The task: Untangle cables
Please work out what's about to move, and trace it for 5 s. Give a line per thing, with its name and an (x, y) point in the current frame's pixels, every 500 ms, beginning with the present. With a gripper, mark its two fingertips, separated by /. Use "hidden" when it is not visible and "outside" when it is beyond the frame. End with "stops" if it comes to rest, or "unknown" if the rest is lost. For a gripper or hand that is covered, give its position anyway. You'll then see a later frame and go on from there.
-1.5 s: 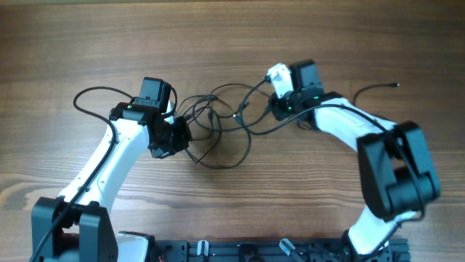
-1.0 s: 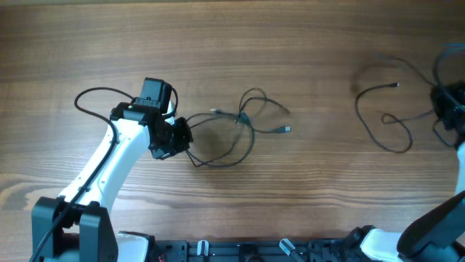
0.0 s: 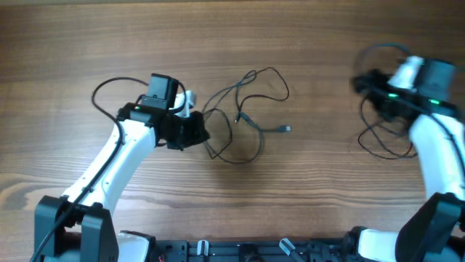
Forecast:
thin black cable: (246, 108) (260, 95) (275, 82) (294, 74) (334, 90) (410, 82) (411, 116) (404, 117) (401, 112) (399, 106) (398, 102)
dark cable with teal plugs: (243, 124) (252, 119) (261, 113) (270, 109) (275, 109) stops
robot's left gripper: (209, 137)/(209, 137) (232, 154)/(232, 154) (236, 159)/(239, 159) (229, 162)/(229, 162) (227, 161)/(231, 162) (227, 161)/(231, 162) (226, 161)/(232, 161) (226, 161)/(232, 162) (226, 161)/(232, 162) (226, 160)/(232, 161) (212, 158)/(222, 158)
robot's right gripper: (345, 81)/(366, 98) (255, 91)/(279, 101) (264, 97)/(264, 98) outside (344, 24)/(344, 24) outside (408, 101)/(416, 116) (392, 107)/(407, 137) outside (405, 61)/(421, 81) (289, 78)/(316, 83)

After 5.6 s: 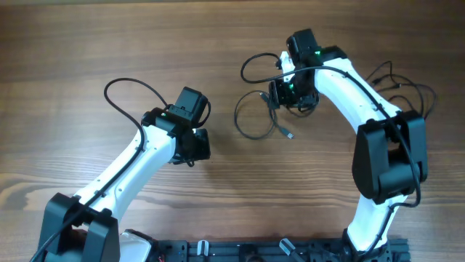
dark cable with teal plugs: (276, 109) (306, 105) (424, 103) (396, 130) stops
robot's left gripper: (189, 156)/(204, 153) (189, 156)/(204, 154) (189, 155)/(204, 153) (189, 155)/(204, 153) (172, 147)/(205, 137) (143, 169)/(175, 151) (141, 169)/(173, 154) stops
robot's right gripper: (269, 105)/(288, 104) (329, 51)/(330, 51) (456, 36)/(456, 37) (421, 55)/(445, 74) (313, 70)/(346, 78) (284, 119)/(319, 119) (296, 129)/(332, 128) (308, 136)/(345, 138) (309, 137)/(346, 138) (341, 141)/(383, 142) (330, 133)/(370, 123)

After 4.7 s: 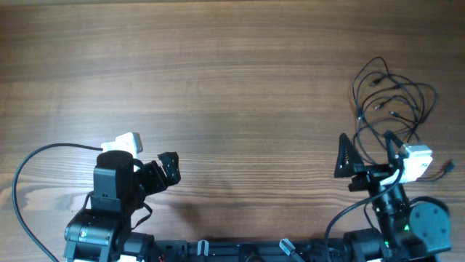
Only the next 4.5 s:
robot's left gripper: (142, 166)/(176, 156) (142, 167)/(176, 156) (142, 167)/(176, 156) (142, 167)/(176, 156) (142, 169)/(176, 158) (143, 140)/(174, 140) (145, 135)/(183, 145) stops
robot's right gripper: (343, 134)/(385, 131) (336, 131)/(377, 123) (328, 136)/(368, 132) stops

